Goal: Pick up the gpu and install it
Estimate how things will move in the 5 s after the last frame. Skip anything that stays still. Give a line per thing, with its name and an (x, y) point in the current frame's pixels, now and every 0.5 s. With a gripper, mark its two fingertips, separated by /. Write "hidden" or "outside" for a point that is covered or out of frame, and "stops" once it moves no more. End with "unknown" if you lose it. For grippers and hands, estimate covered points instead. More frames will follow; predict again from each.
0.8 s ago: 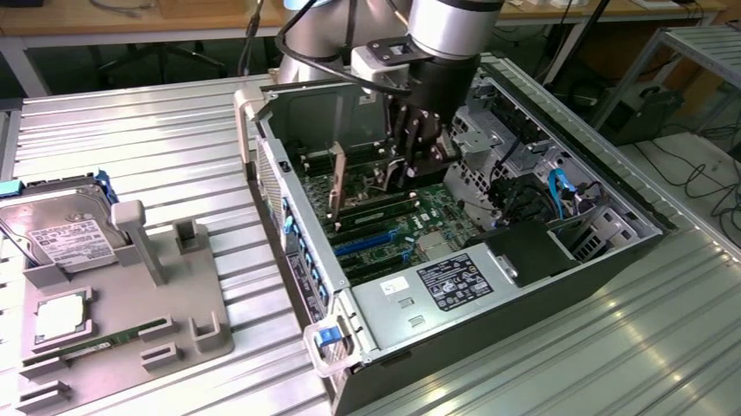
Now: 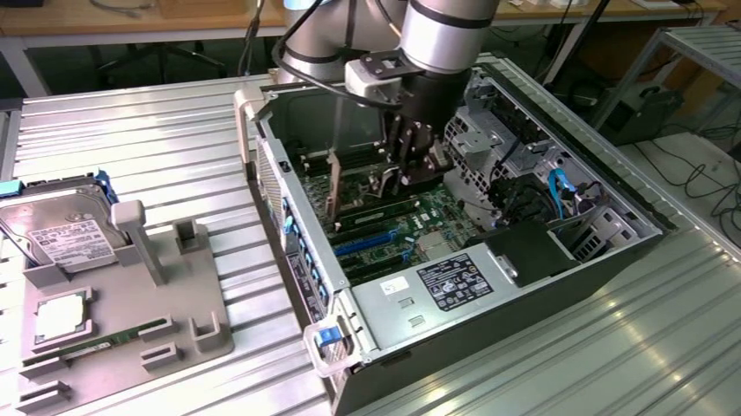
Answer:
graphics card with metal bracket: (389, 184) (382, 192) (376, 199) (372, 206) (368, 211) (367, 215) (366, 217) (366, 220) (365, 222) stops
gripper: (394, 181)/(400, 191) (389, 188)/(394, 197) (384, 194)/(390, 204) (381, 204)/(387, 213) (377, 209)/(383, 218) (377, 213)/(382, 223) (376, 214)/(382, 223) (376, 216)/(382, 226) (375, 219)/(380, 228) (373, 221)/(378, 231) (372, 224)/(377, 234)

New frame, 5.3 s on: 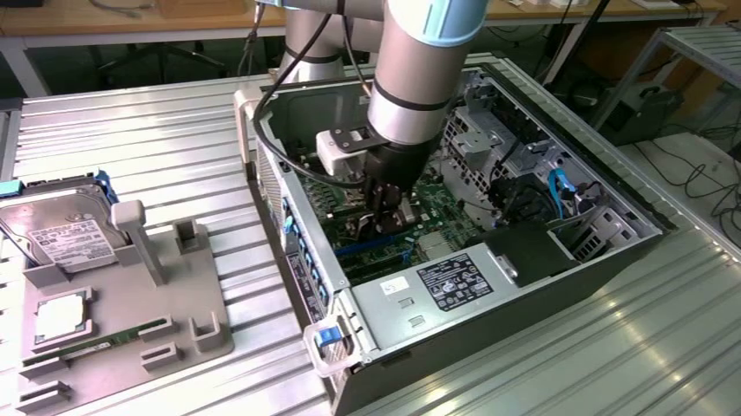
gripper: (371, 225)/(376, 234) (370, 227)/(375, 237) (369, 228)/(375, 238) (369, 228)/(375, 238) (368, 231)/(374, 241) (368, 233)/(373, 242) (368, 233)/(373, 242) (367, 230)/(374, 244) (369, 221)/(377, 235) (372, 211)/(380, 225) (373, 208)/(381, 221)

